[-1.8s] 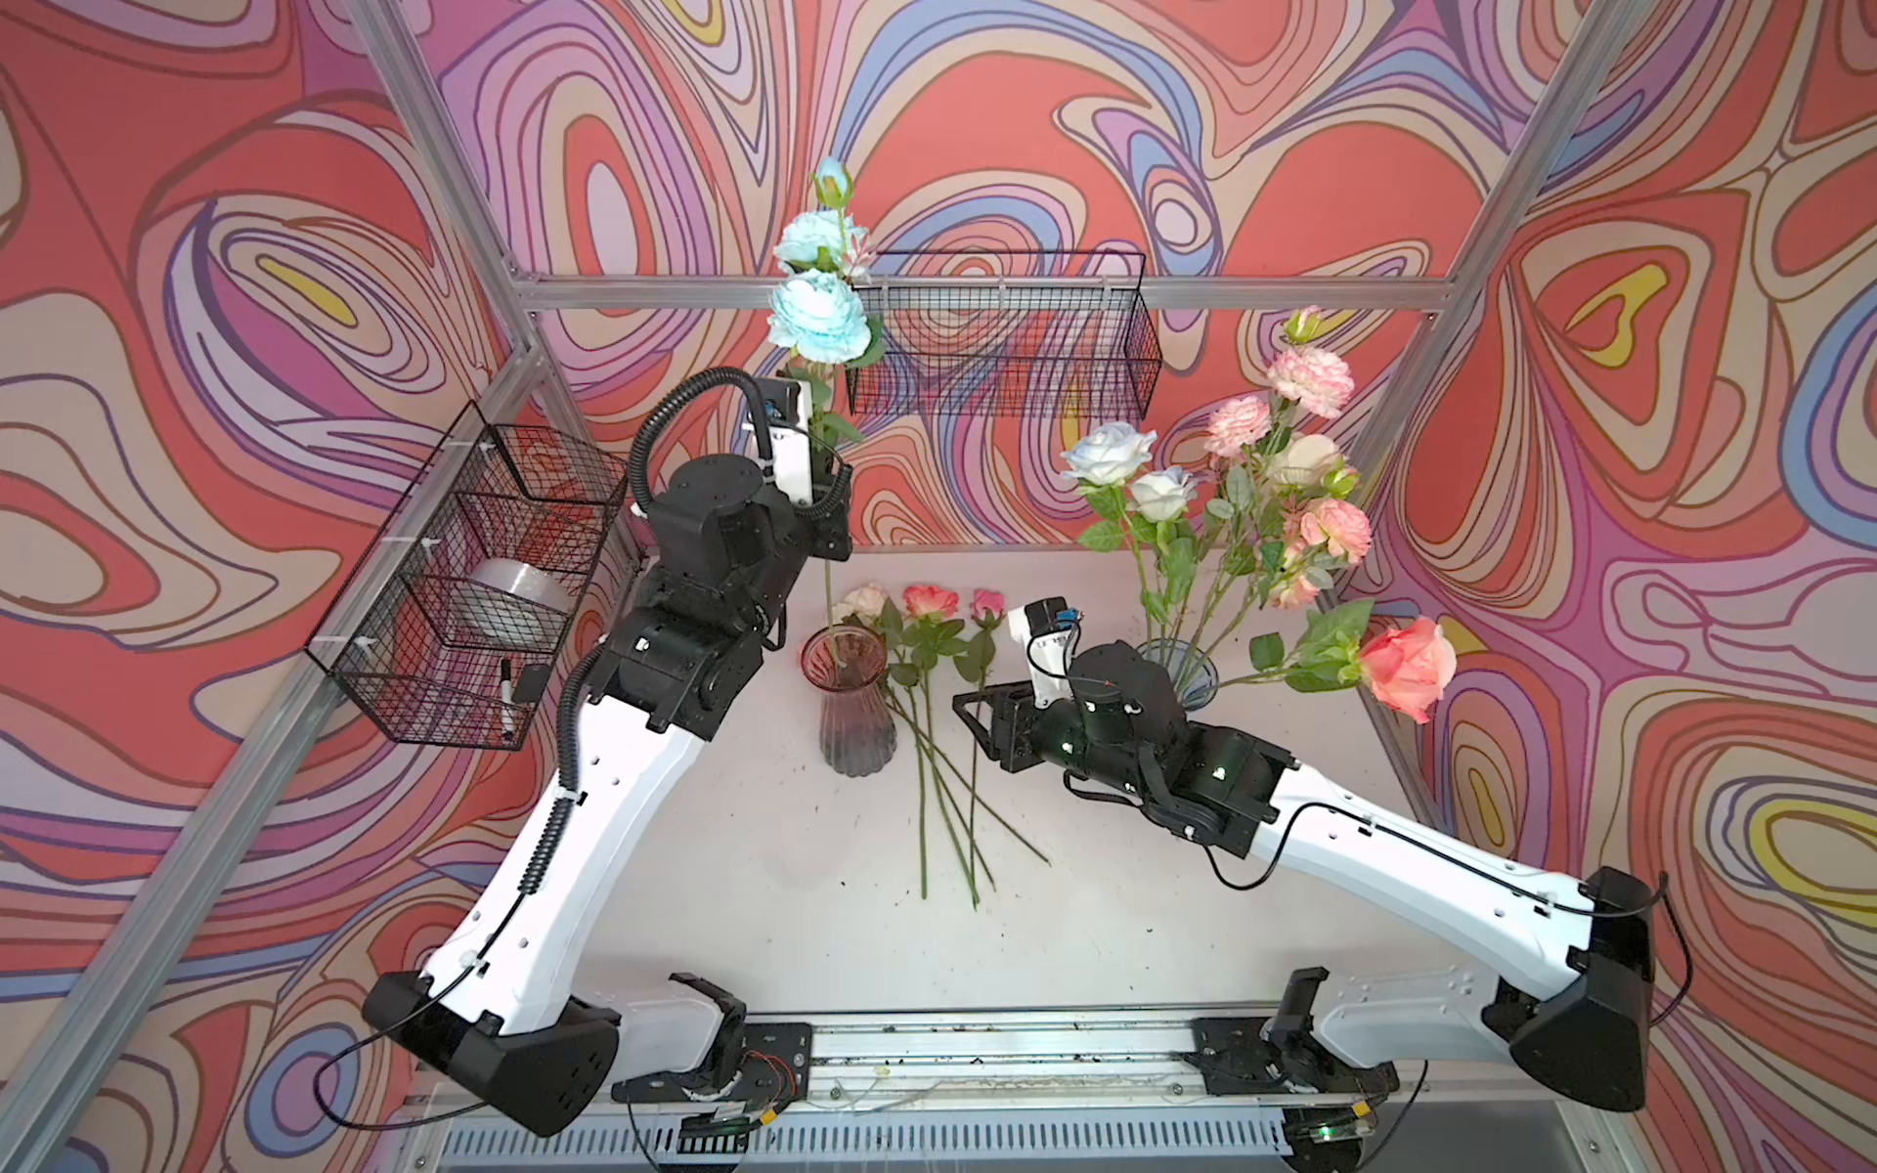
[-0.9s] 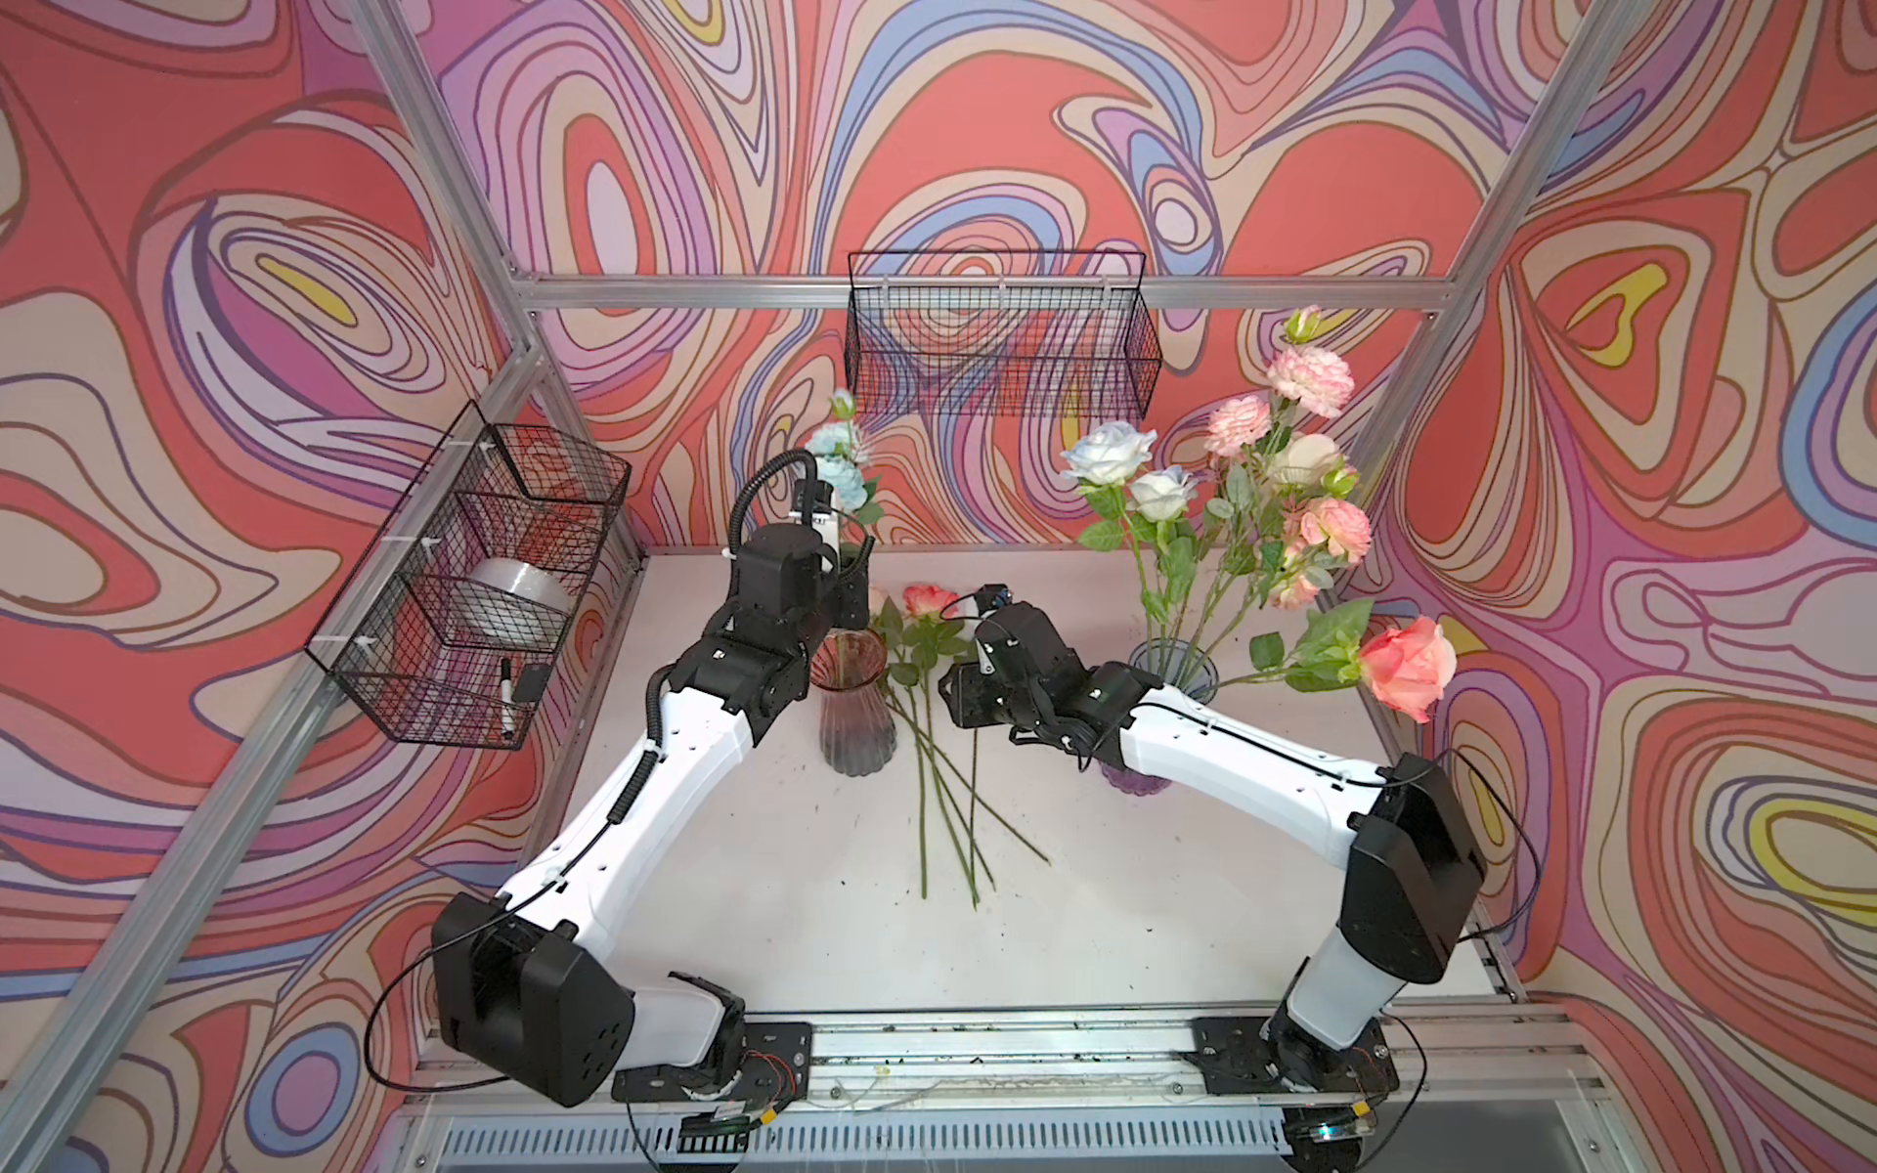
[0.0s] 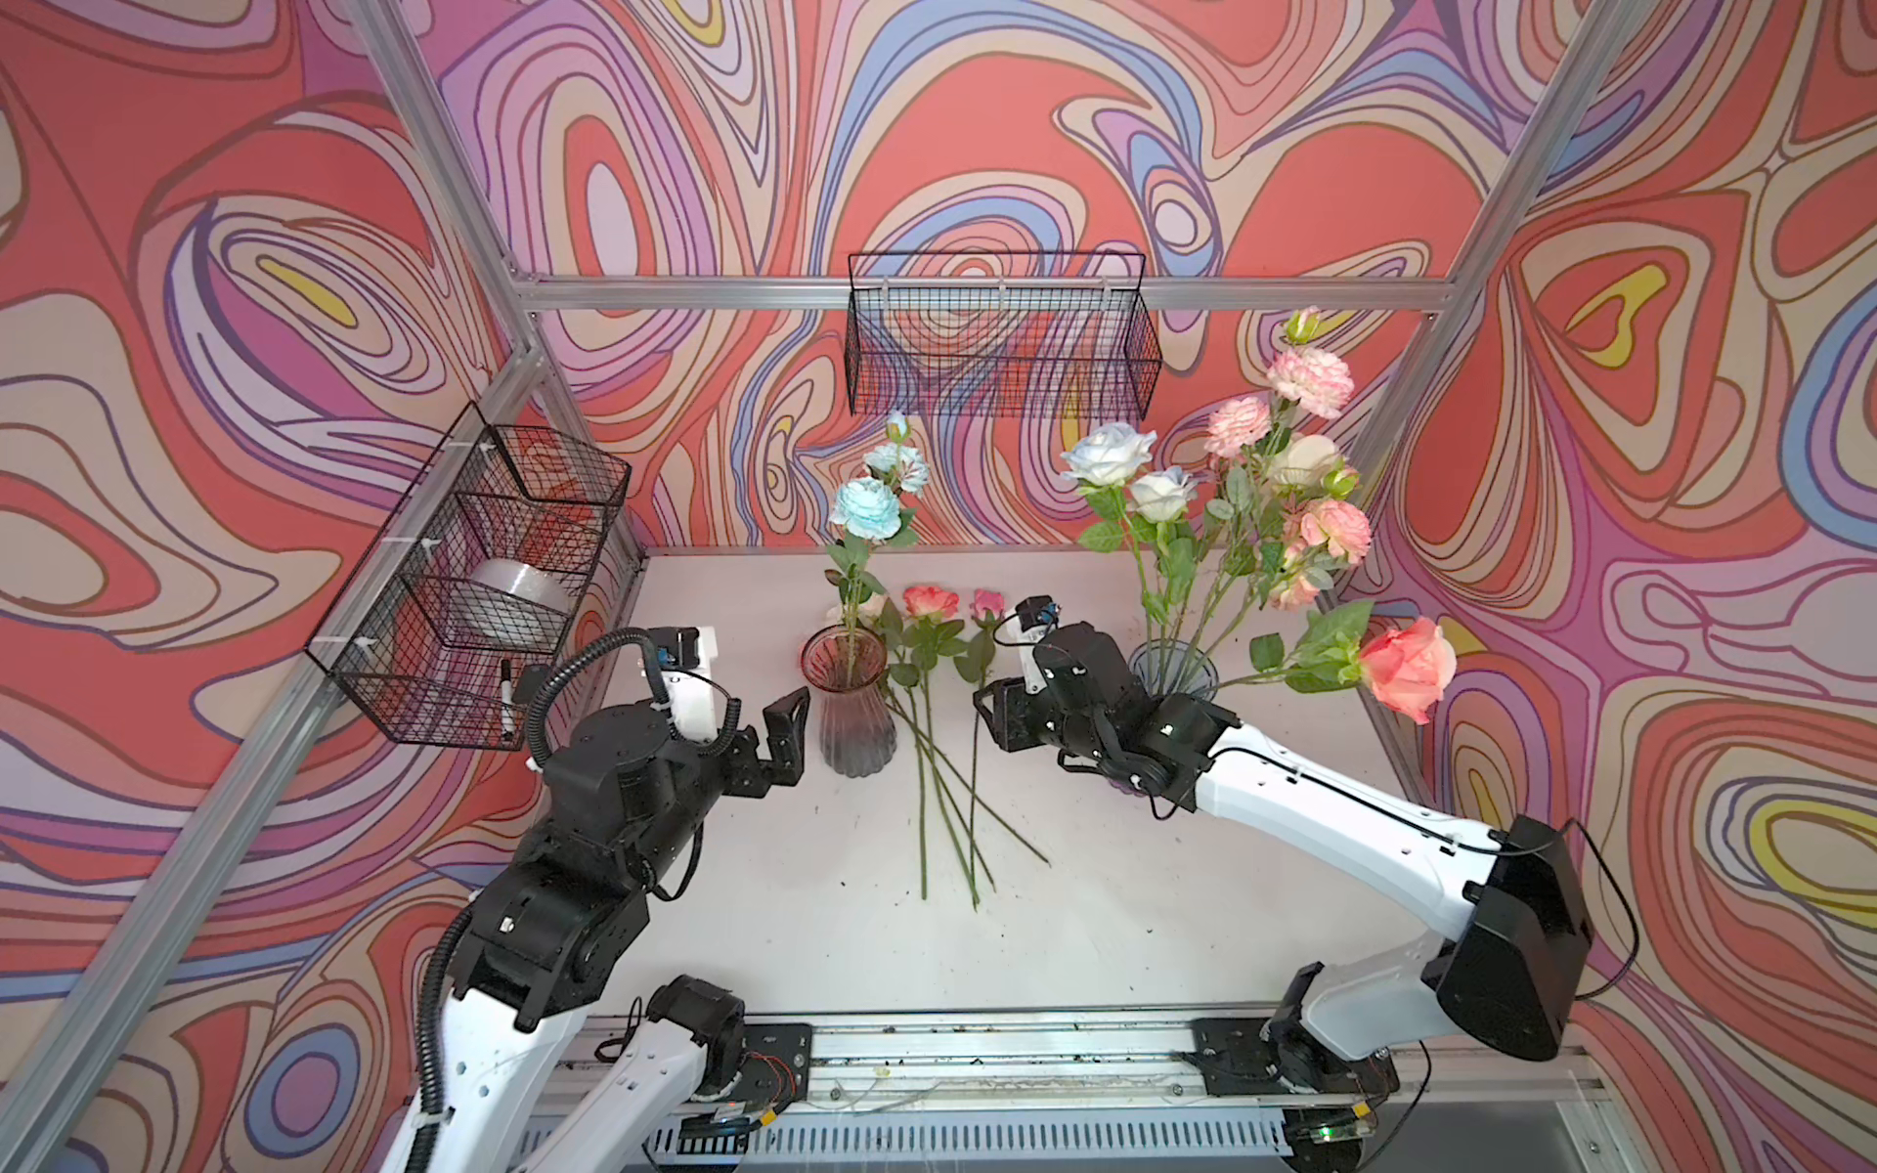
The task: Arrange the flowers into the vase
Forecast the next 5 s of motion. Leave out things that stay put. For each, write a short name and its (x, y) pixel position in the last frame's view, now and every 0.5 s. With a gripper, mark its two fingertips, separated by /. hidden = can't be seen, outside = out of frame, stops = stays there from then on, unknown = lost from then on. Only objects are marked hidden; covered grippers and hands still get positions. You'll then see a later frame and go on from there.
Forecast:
coral rose: (944, 718) (944, 718) (944, 718) (944, 718) (944, 718) (944, 724) (966, 732) (971, 738) (960, 740) (938, 687) (874, 490)
robot's left gripper: (713, 687)/(804, 692) (705, 701)/(796, 706) (743, 712)/(826, 713) (766, 776)/(836, 767) (760, 796)/(825, 788) (750, 812)/(815, 804) (793, 798)/(844, 791) (858, 770)/(894, 770) (927, 734)/(957, 736) (837, 745)/(872, 758) (774, 805)/(820, 808)
robot's right gripper: (976, 697)/(1003, 692) (958, 674)/(987, 668) (989, 648)/(1016, 643) (943, 681)/(962, 679) (914, 695)/(929, 695) (928, 702)/(928, 702) (947, 677)/(947, 677) (981, 725)/(981, 725) (953, 750)/(953, 750) (936, 716)/(936, 716) (855, 546)/(855, 546)

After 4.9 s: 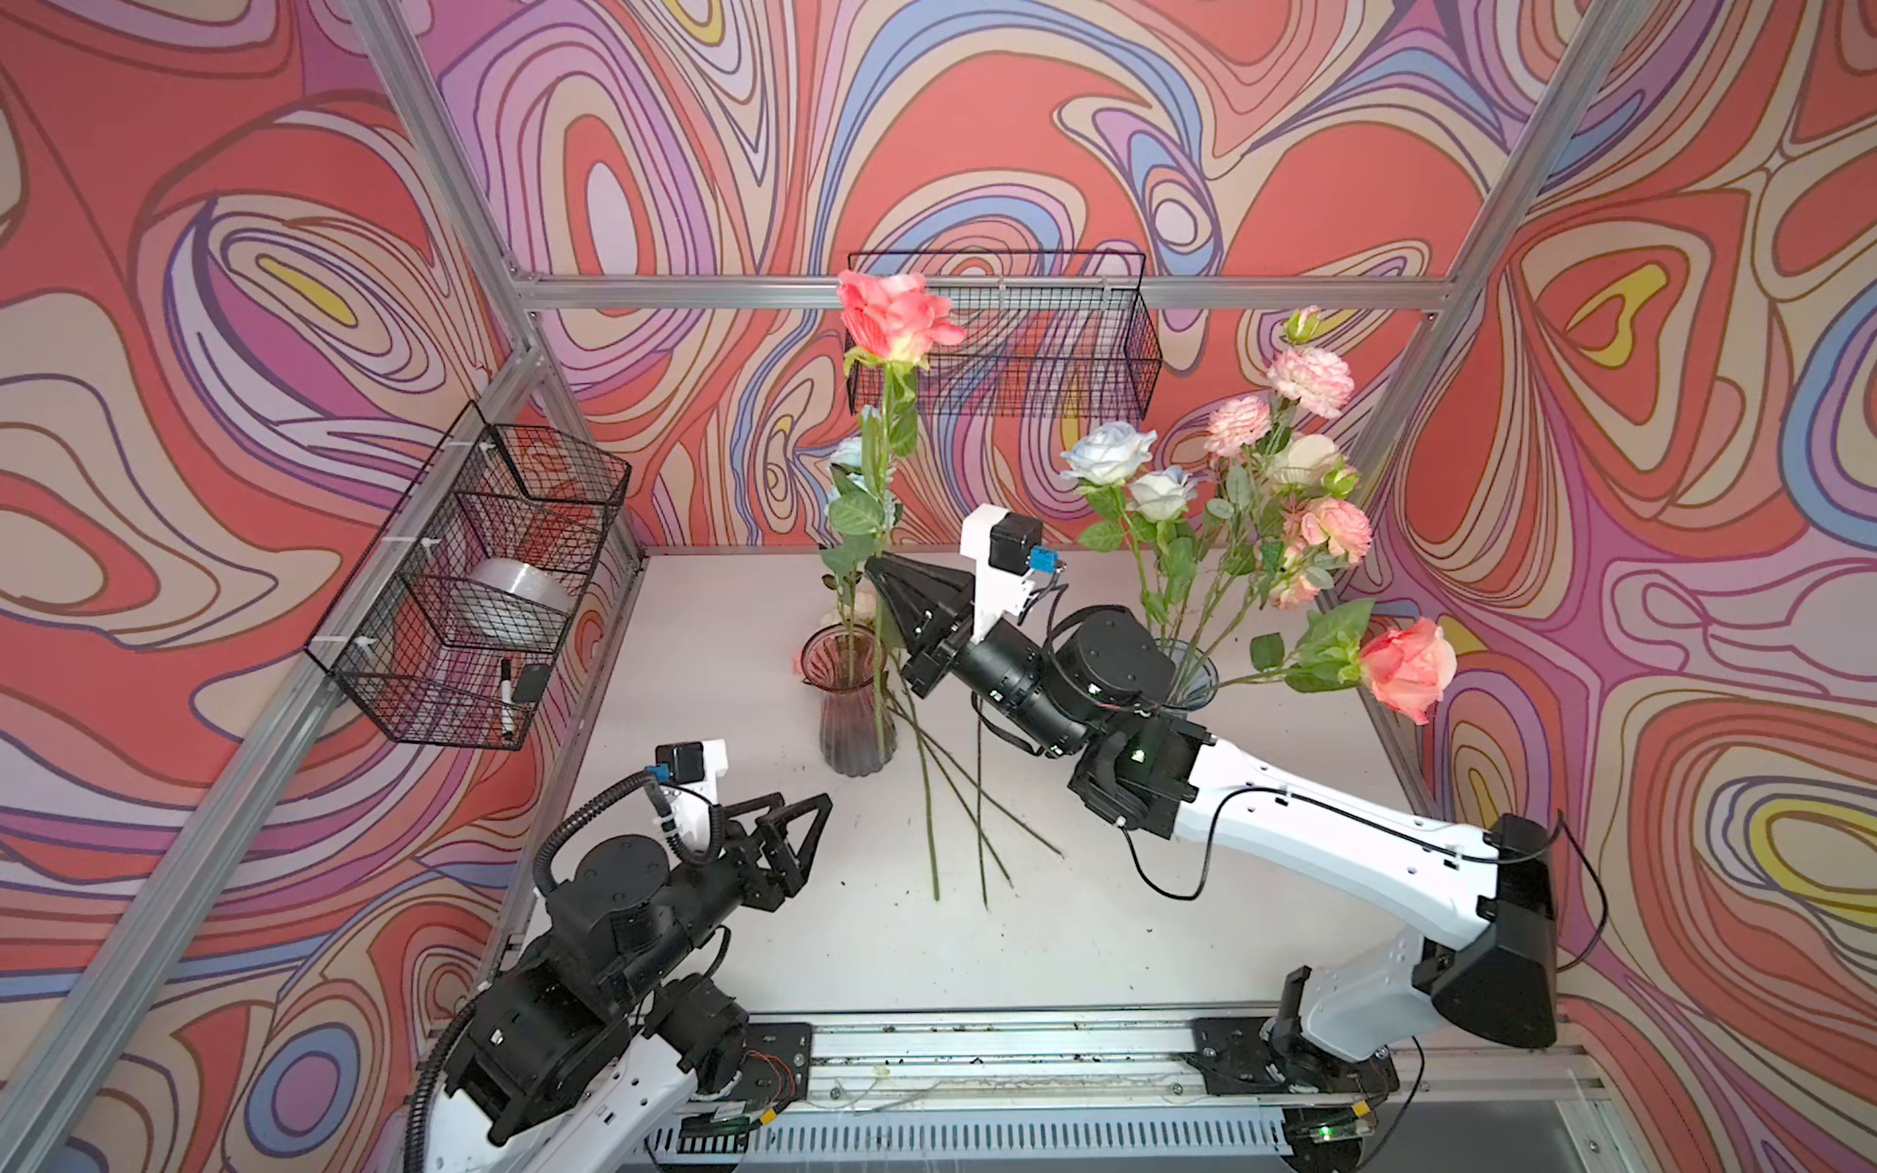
coral rose: (889, 504) (844, 452) (843, 486) (832, 560) (813, 578) (768, 581) stops
hot pink rose: (980, 730) (980, 730) (980, 730) (980, 730) (980, 730) (980, 730) (980, 730) (980, 730) (973, 712) (961, 682) (950, 651)
robot's right gripper: (870, 561)/(870, 561) (818, 491)/(818, 491) (824, 532)/(824, 532) (828, 598)/(838, 592) (831, 619)/(846, 611) (897, 619)/(917, 613) (981, 671)/(996, 670) (973, 699)/(987, 698) (977, 698)/(977, 698) (953, 657)/(953, 657) (945, 635)/(945, 635)

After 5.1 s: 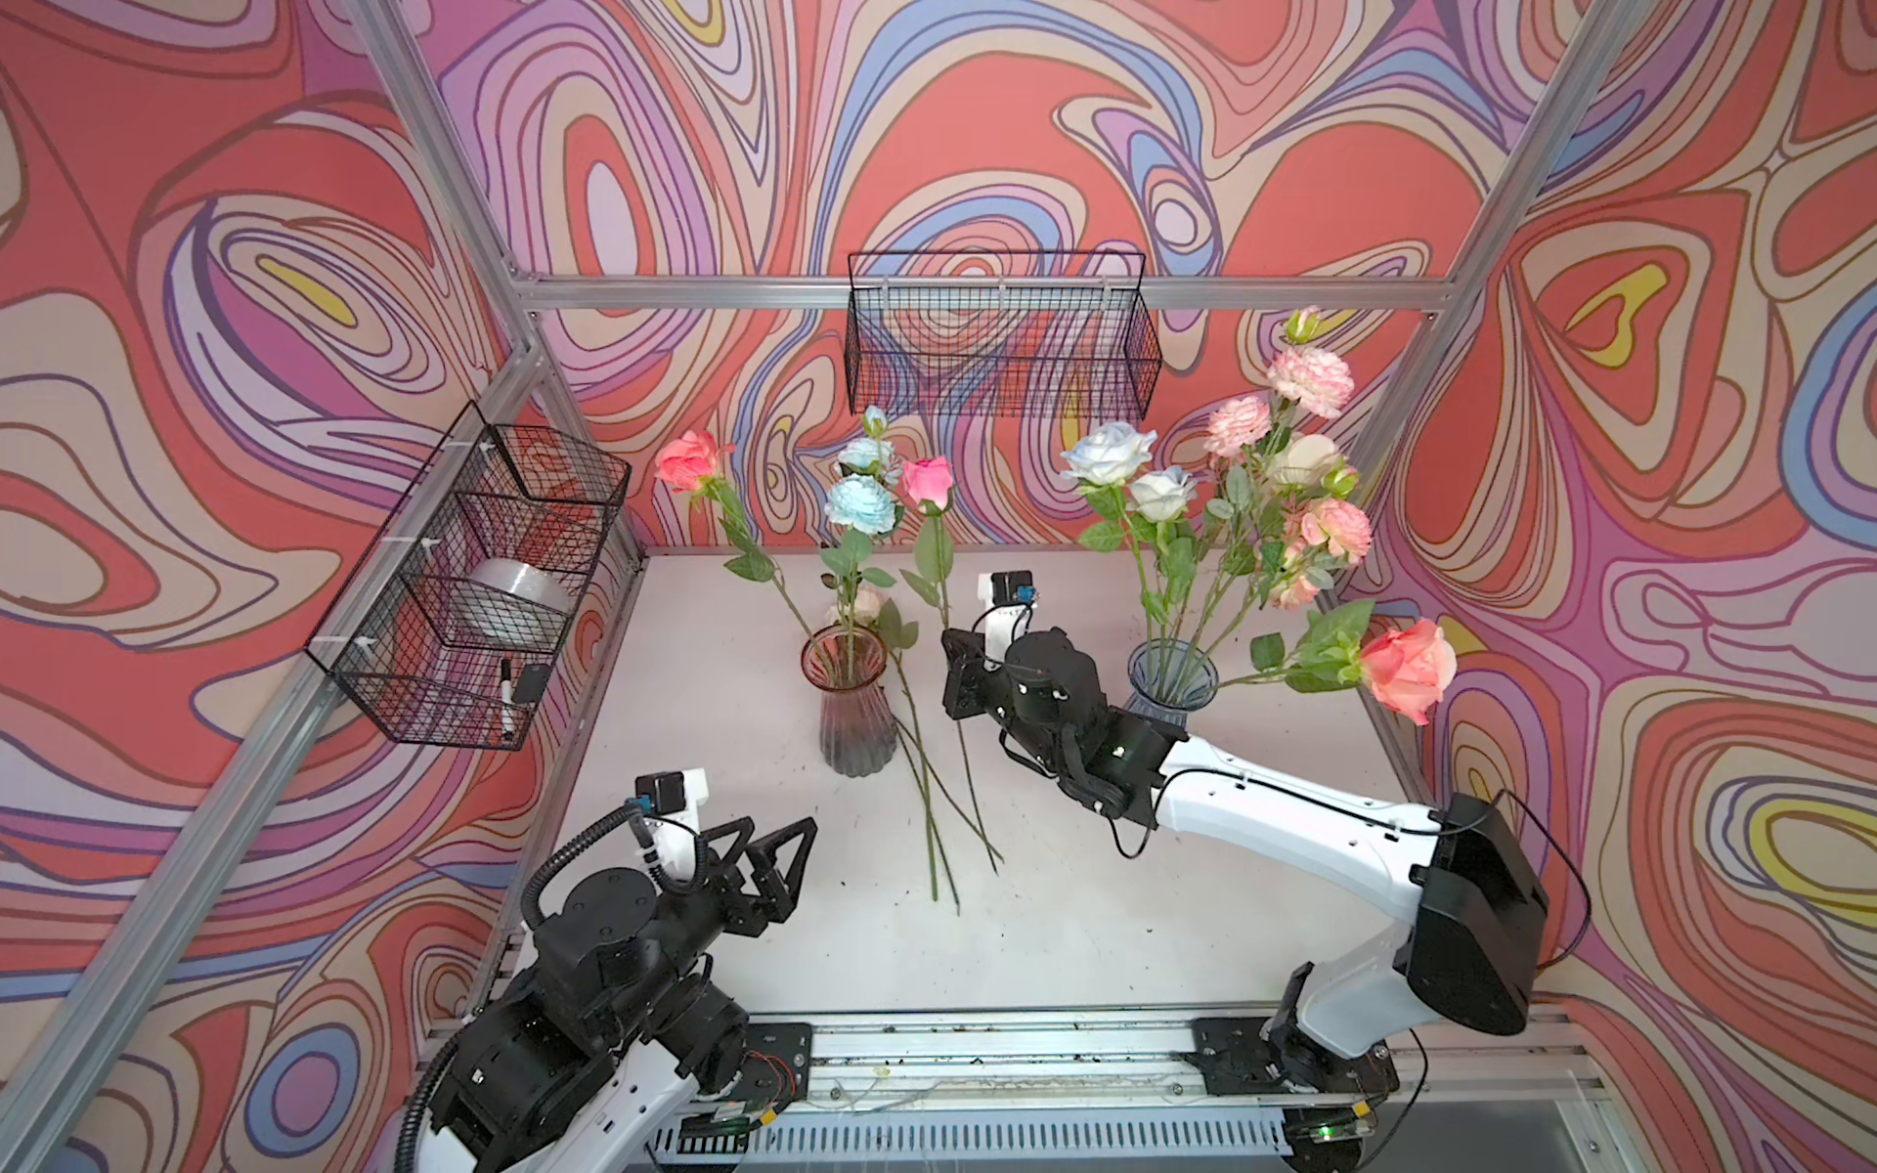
hot pink rose: (947, 645) (933, 593) (908, 503) (855, 444) (833, 477) (825, 556) (849, 575) stops
robot's right gripper: (945, 635)/(945, 635) (957, 623)/(957, 623) (908, 515)/(908, 515) (853, 462)/(853, 462) (832, 430)/(832, 430) (835, 577)/(835, 577) (837, 611)/(854, 604) (903, 617)/(921, 611) (949, 670)/(963, 668) (926, 752)/(939, 748) (918, 774)/(926, 770)

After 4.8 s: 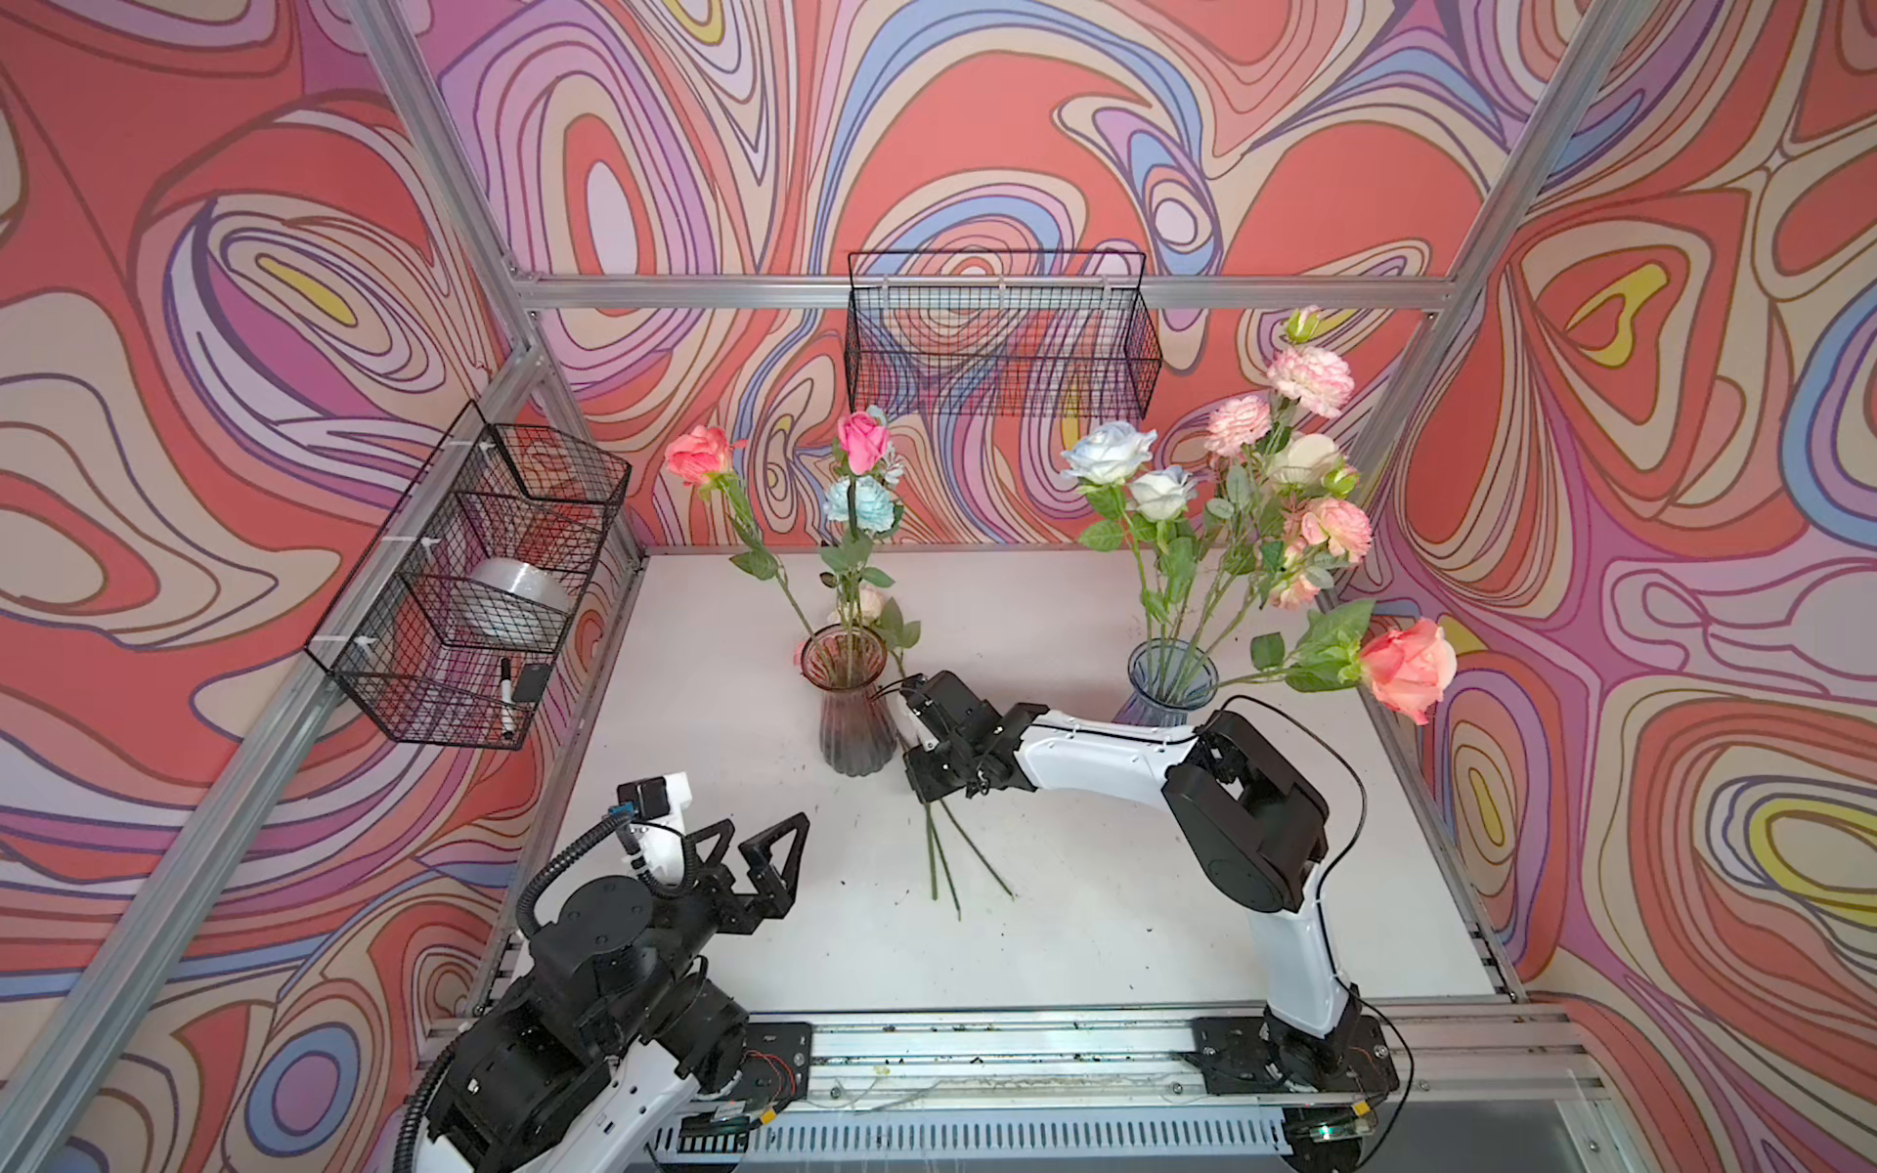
white rose: (903, 754) (906, 754) (912, 751) (912, 751) (914, 752) (933, 731) (973, 676) (992, 640) (925, 675) (892, 642) (790, 497)
robot's left gripper: (734, 823)/(804, 819) (735, 825)/(805, 819) (735, 825)/(805, 819) (737, 825)/(806, 820) (737, 825)/(806, 821) (738, 825)/(807, 821) (806, 803)/(865, 807) (899, 723)/(937, 736) (959, 704)/(985, 718) (954, 702)/(957, 703) (837, 537)/(842, 538)
robot's right gripper: (911, 776)/(923, 771) (923, 771)/(929, 768) (935, 769)/(940, 767) (926, 768)/(935, 764) (916, 767)/(920, 765) (933, 749)/(933, 749) (1011, 739)/(1011, 739) (995, 725)/(995, 725) (960, 766)/(960, 766) (948, 776)/(955, 766) (993, 751)/(1012, 738)

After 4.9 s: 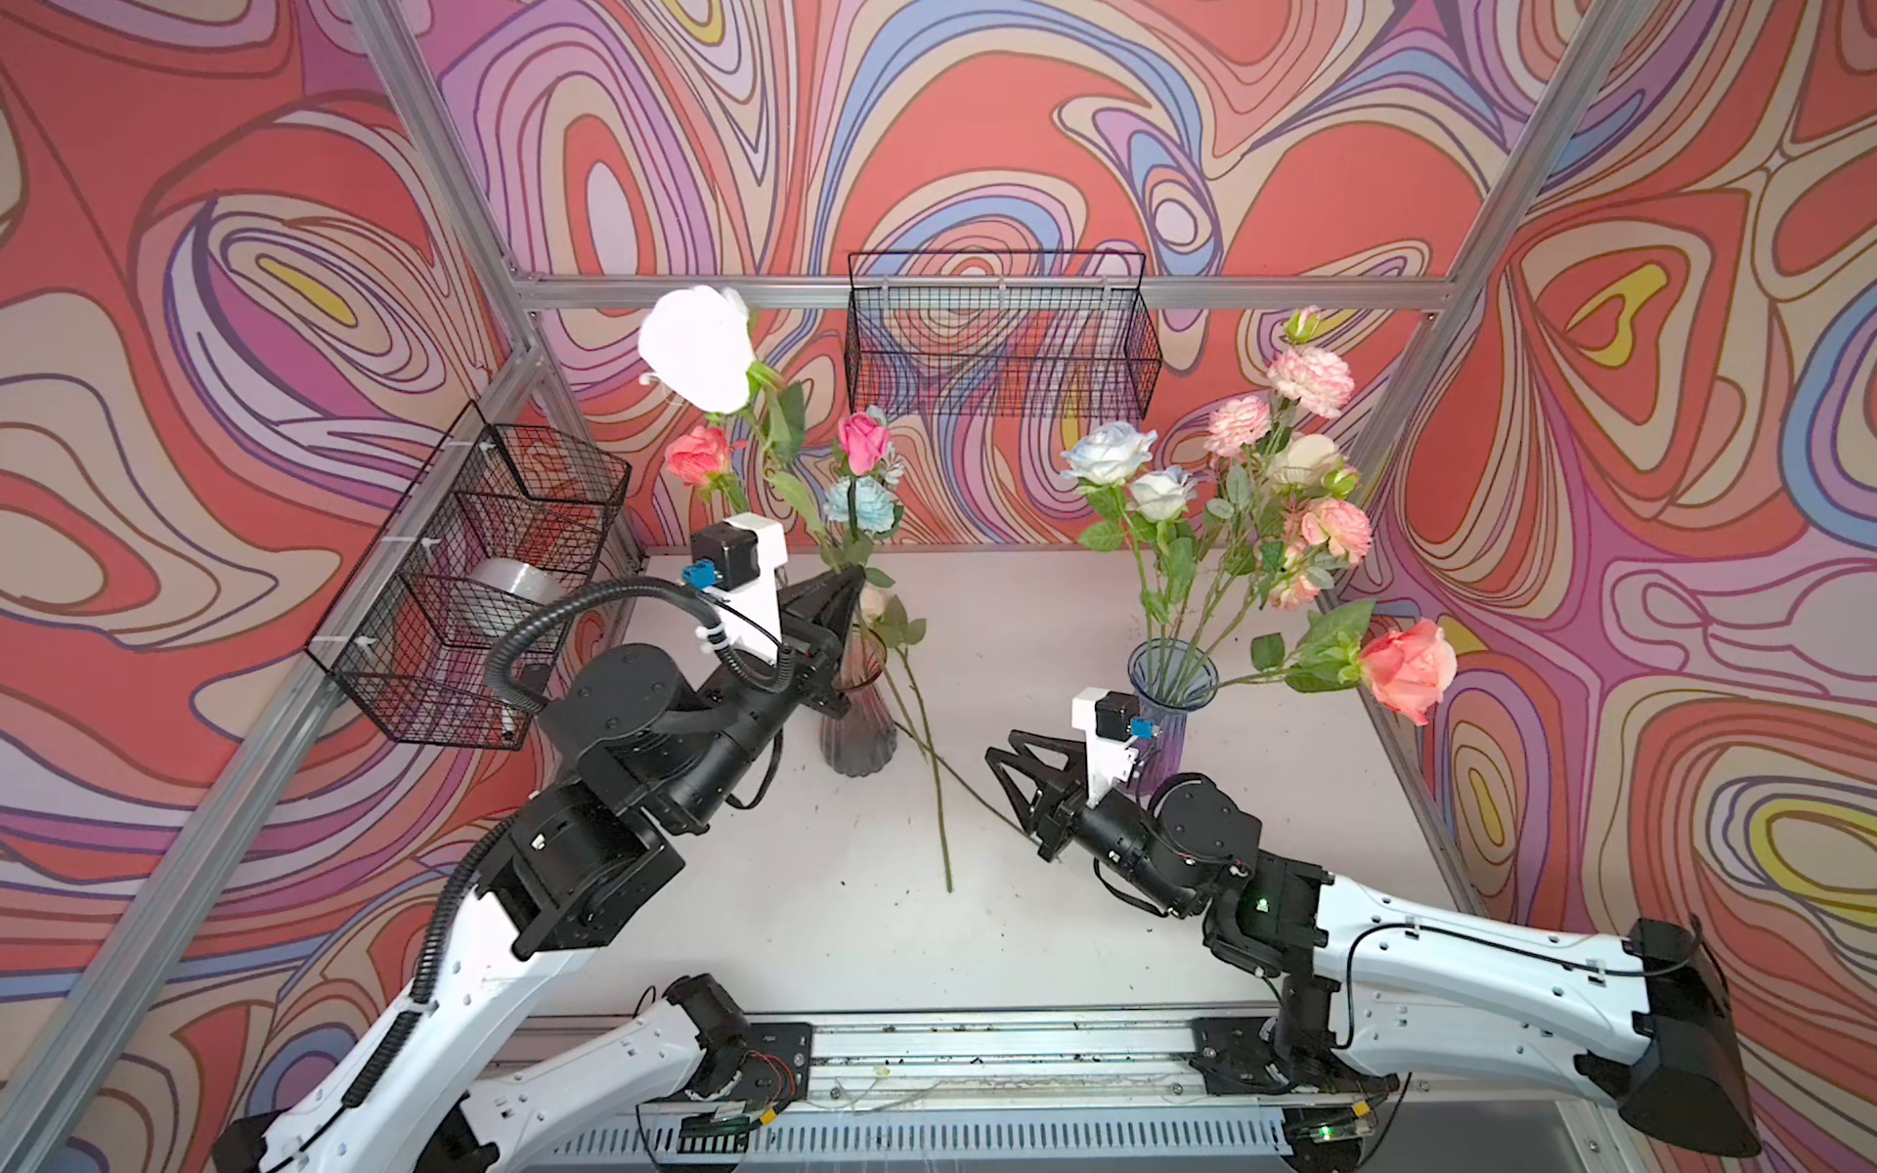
white rose: (777, 504) (842, 469) (817, 452) (826, 449) (830, 519) (848, 592) (854, 651) (830, 687) stops
robot's left gripper: (860, 570)/(864, 571) (842, 505)/(846, 506) (842, 522)/(846, 523) (839, 479)/(843, 480) (843, 572)/(847, 573) (815, 597)/(870, 605) (742, 631)/(829, 643) (677, 703)/(766, 707) (627, 836)/(707, 818) stops
robot's right gripper: (988, 752)/(1007, 739) (996, 755)/(1017, 743) (998, 757)/(1018, 745) (980, 769)/(1000, 757) (981, 768)/(1002, 755) (973, 752)/(996, 741) (975, 742)/(1000, 732) (963, 722)/(982, 716) (915, 761)/(931, 752) (920, 748)/(930, 741) (921, 741)/(921, 741)

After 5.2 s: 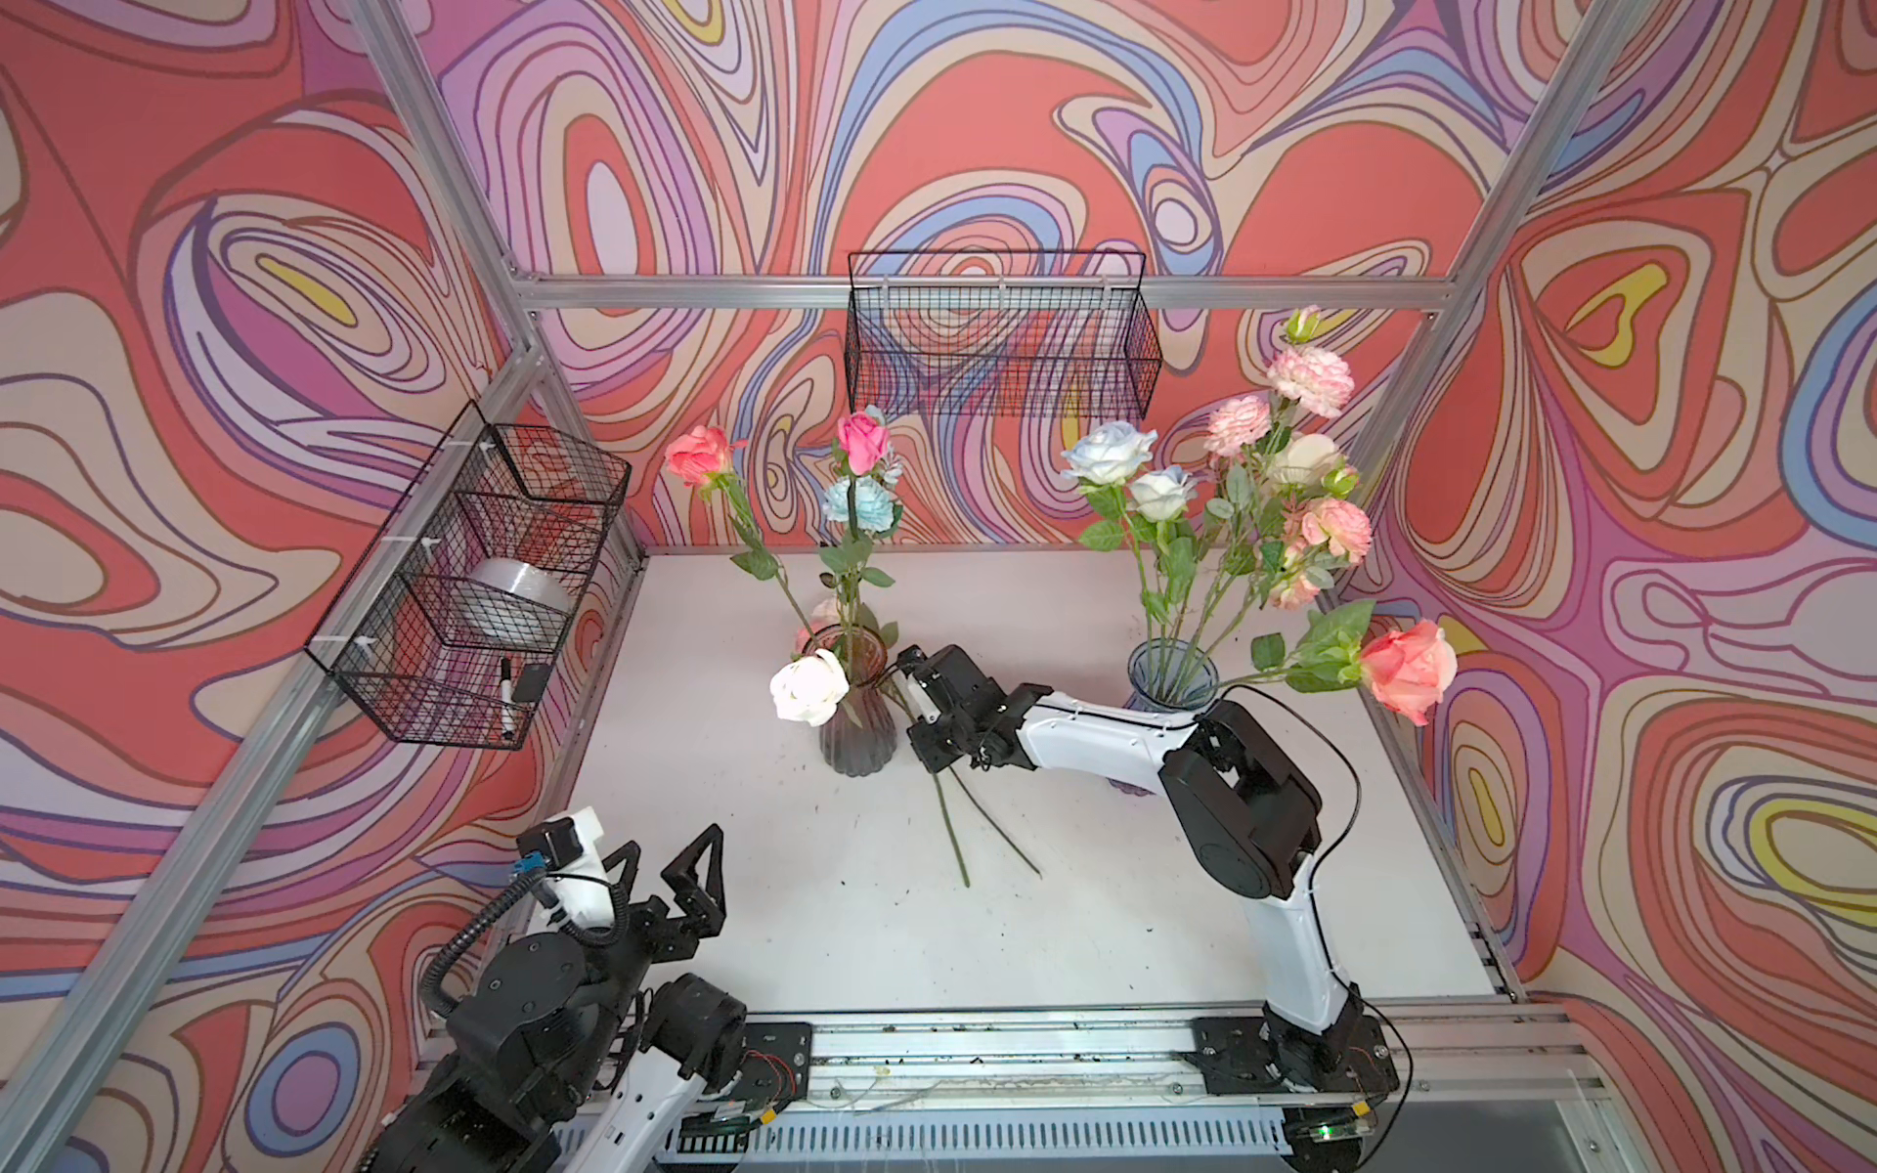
light pink rose: (918, 730) (971, 733) (990, 665) (919, 706) (824, 776) (781, 800) (687, 759) (596, 640) (625, 537) (698, 483) (771, 428)
robot's left gripper: (640, 843)/(717, 829) (660, 838)/(728, 829) (766, 786)/(818, 800) (807, 764)/(848, 798) (817, 749)/(853, 788) (823, 773)/(826, 775) (743, 761)/(746, 764) (649, 624)/(655, 625) (671, 522)/(677, 523) (720, 426)/(726, 427) (757, 414)/(762, 415)
robot's right gripper: (923, 734)/(923, 734) (979, 736)/(979, 736) (1025, 689)/(1025, 689) (956, 756)/(956, 756) (854, 839)/(854, 839) (839, 849)/(839, 849) (860, 837)/(873, 803) (939, 781)/(963, 756) (988, 749)/(1014, 732) (1000, 745)/(1026, 730) (1013, 744)/(1039, 731)

